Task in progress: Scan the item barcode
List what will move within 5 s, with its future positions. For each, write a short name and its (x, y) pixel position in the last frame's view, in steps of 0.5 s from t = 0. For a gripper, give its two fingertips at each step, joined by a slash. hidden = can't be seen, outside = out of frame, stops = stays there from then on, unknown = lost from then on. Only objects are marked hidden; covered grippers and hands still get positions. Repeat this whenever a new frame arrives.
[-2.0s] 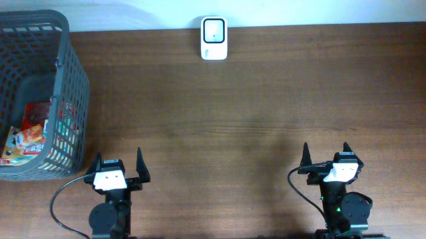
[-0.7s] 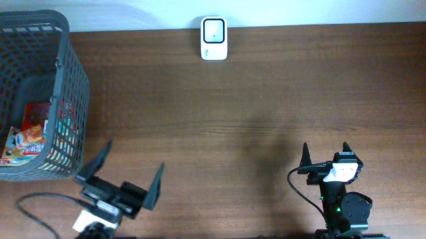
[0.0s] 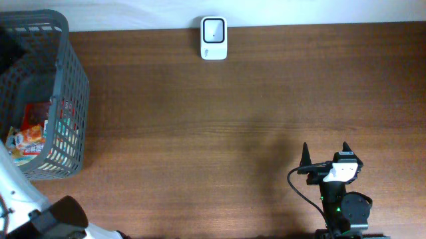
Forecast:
teal tissue pack: (57, 127) (57, 127) (57, 127) (43, 109) (164, 39) (263, 110) (267, 118) stops
orange tissue pack: (29, 136) hidden hidden hidden (29, 136) (29, 136) (30, 136) (32, 136) (11, 71) (203, 100) (250, 125)
left gripper: outside outside (45, 112)/(53, 121) (37, 106)/(49, 102) (160, 28)/(162, 42) (225, 67)/(234, 79) (141, 45)/(146, 63) (46, 121)/(54, 117) (6, 63)/(9, 77) (197, 96)/(207, 101) (253, 62)/(248, 83)

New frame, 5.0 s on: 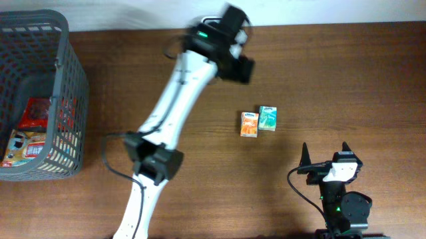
red Hacks candy bag: (45, 114) (45, 114) (47, 117) (15, 78) (166, 76) (227, 107) (230, 120) stops
pale yellow printed packet: (39, 149) (39, 149) (39, 149) (39, 149) (39, 149) (39, 149) (39, 149) (39, 149) (37, 149) (45, 90) (164, 70)
left gripper: (253, 62)/(248, 83) (8, 56)/(11, 62) (41, 110)/(52, 116) (12, 75)/(18, 83) (164, 66)/(163, 83) (238, 81)/(229, 99) (179, 99)/(175, 106) (64, 118)/(75, 109) (32, 143)/(45, 135) (33, 71)/(36, 80) (160, 40)/(161, 58)

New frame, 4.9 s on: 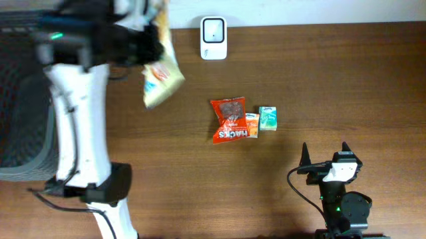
teal tissue pack: (268, 118) (268, 118) (268, 118) (268, 118) (268, 118) (268, 118) (268, 118) (261, 109) (241, 102) (231, 41) (229, 43)
pale yellow printed packet: (162, 66) (175, 86) (188, 105) (199, 121) (199, 121) (199, 121) (199, 121) (196, 121) stops
left gripper: (158, 39)/(160, 56) (166, 48)/(167, 69) (174, 57)/(174, 83) (175, 62)/(175, 91) (156, 52)/(158, 83) stops
right gripper: (306, 142)/(345, 141) (306, 142)/(345, 141) (306, 142)/(345, 141) (300, 148)/(338, 141) (278, 164)/(303, 135) (278, 127)/(283, 111) (273, 118)/(270, 108) (263, 112)/(261, 106) (245, 106)/(242, 100) (228, 48)/(235, 44) (227, 48)/(234, 45)

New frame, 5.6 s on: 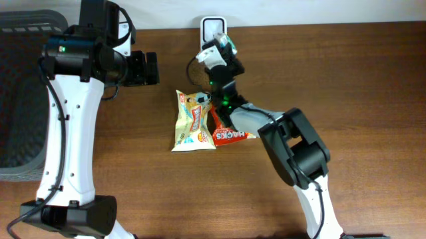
teal tissue pack: (227, 45) (244, 14) (226, 28) hidden hidden hidden hidden hidden hidden hidden hidden
orange tissue pack: (248, 126) (248, 126) (248, 126) (248, 126) (248, 126) (248, 126) (248, 123) (249, 115) (249, 106) hidden hidden
right gripper: (225, 48)/(232, 46) (244, 21)/(250, 15) (222, 37)/(227, 31) (246, 44)/(253, 36) (346, 45)/(353, 36) outside (290, 105)/(270, 96) (268, 110)/(259, 104) (266, 101)/(264, 95) (303, 74)/(305, 67) (339, 47)/(345, 39)

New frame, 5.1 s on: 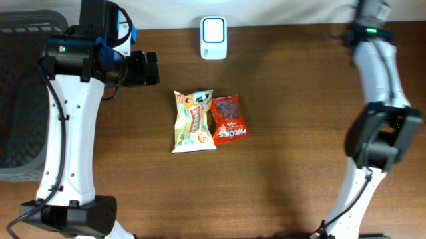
red Hacks candy bag: (229, 119) (229, 119) (230, 111) (231, 96) (232, 81) (229, 43) (266, 43) (329, 68) (393, 93) (401, 96) (401, 96)
pale yellow printed packet: (194, 121) (194, 121) (193, 122) (192, 122) (191, 122) (191, 122) (191, 122) (191, 122) (191, 122) (213, 121) (246, 118)
right gripper: (346, 41)/(353, 33) (379, 65)/(368, 52) (356, 76)/(341, 64) (296, 79)/(287, 70) (235, 82)/(232, 77) (229, 51)/(231, 44) (221, 53)/(223, 45) (211, 78)/(211, 69) (200, 103)/(199, 94) (217, 112)/(215, 99) (247, 108)/(245, 96)

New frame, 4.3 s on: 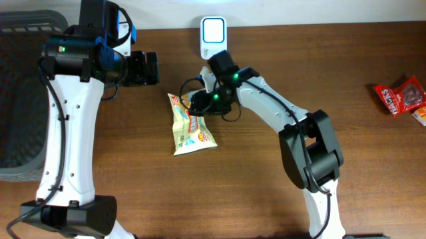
pale yellow printed packet: (191, 122) (246, 119) (245, 117) (248, 121) (251, 126) (260, 126) (260, 127) (257, 127) (258, 123) (258, 119) (297, 121)
right gripper: (194, 113)/(191, 100) (252, 112)/(250, 97) (240, 102)/(238, 94) (243, 110)/(242, 101) (247, 118)/(245, 109) (266, 99)/(274, 99) (258, 149)/(292, 146) (252, 123)/(276, 125) (244, 114)/(262, 114) (236, 105)/(248, 102) (331, 118)/(316, 109)

